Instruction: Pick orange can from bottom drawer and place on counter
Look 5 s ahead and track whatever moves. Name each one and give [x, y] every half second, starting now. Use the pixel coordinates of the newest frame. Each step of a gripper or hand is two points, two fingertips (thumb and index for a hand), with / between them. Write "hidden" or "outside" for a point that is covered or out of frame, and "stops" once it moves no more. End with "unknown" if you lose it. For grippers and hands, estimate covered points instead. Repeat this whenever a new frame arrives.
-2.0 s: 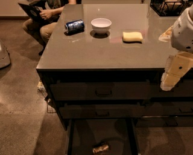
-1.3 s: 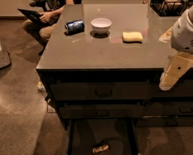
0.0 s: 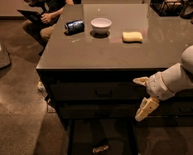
robot gripper: [133, 80]/[138, 120] [126, 91]/[133, 130] [117, 104]/[125, 142] [110, 114]/[118, 150] [107, 116]/[115, 151] [103, 120]/[112, 153] [100, 124]/[110, 154] [100, 126]/[110, 154] [101, 129]/[112, 154] [100, 133]/[112, 154] [100, 134]/[111, 154]
human hand on the left: [27, 0]/[24, 2] [26, 1]/[25, 3] [26, 1]/[25, 4] [25, 2]/[24, 5] [25, 2]/[24, 5] [25, 1]/[25, 4] [26, 1]/[25, 3] [25, 0]/[24, 3] [24, 0]/[22, 1] [24, 0]/[23, 1] [22, 0]/[21, 3]

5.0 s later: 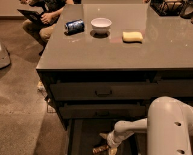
orange can: [101, 149] [101, 149] [101, 149] [101, 149] [100, 149] [100, 148] [100, 147] [105, 142] [107, 139] [111, 137] [115, 131]
robot gripper: [100, 134]/[111, 154] [100, 135]/[112, 154] [100, 135]/[111, 154] [99, 137]/[107, 154] [97, 143]/[101, 153] [97, 142]/[101, 152] [98, 141]/[101, 151] [103, 136]/[107, 147] [105, 133]/[109, 144] [109, 130]/[113, 142] [112, 125]/[117, 137]
human hand on the left: [22, 0]/[21, 3] [23, 0]/[22, 3] [24, 0]/[23, 2] [24, 0]/[23, 2] [24, 0]/[23, 2] [19, 1]/[19, 5] [10, 4]/[14, 11] outside [6, 1]/[5, 3] outside outside
human hand on the right: [42, 16]/[41, 19] [42, 16]/[41, 19] [42, 16]/[41, 19] [42, 16]/[41, 19] [42, 16]/[41, 19] [42, 18]/[41, 22] [39, 29]/[40, 33] [28, 29]/[31, 32] outside outside outside

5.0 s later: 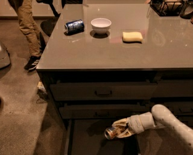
orange can: [115, 131] [118, 120] [120, 115] [124, 110] [128, 100] [128, 88] [127, 81] [129, 68] [130, 51] [123, 45] [117, 44]
robot gripper: [112, 125]/[117, 137] [114, 114]/[120, 125] [117, 108]/[123, 121] [120, 103]/[127, 116] [125, 92]/[132, 106] [125, 79]/[132, 94] [123, 71]/[131, 87] [126, 59]/[134, 74] [126, 41]/[135, 58] [120, 36]/[128, 52] [114, 35]/[122, 50]

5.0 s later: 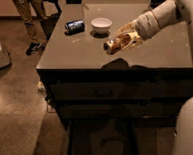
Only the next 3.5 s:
orange can: [117, 44] [112, 45] [109, 47] [108, 49] stops
robot gripper: [114, 35]/[122, 50] [108, 37]/[116, 51] [106, 40]/[113, 53] [105, 41]/[111, 54] [105, 42]/[111, 55] [105, 41]/[113, 57] [104, 35]/[119, 62] [110, 30]/[125, 63]

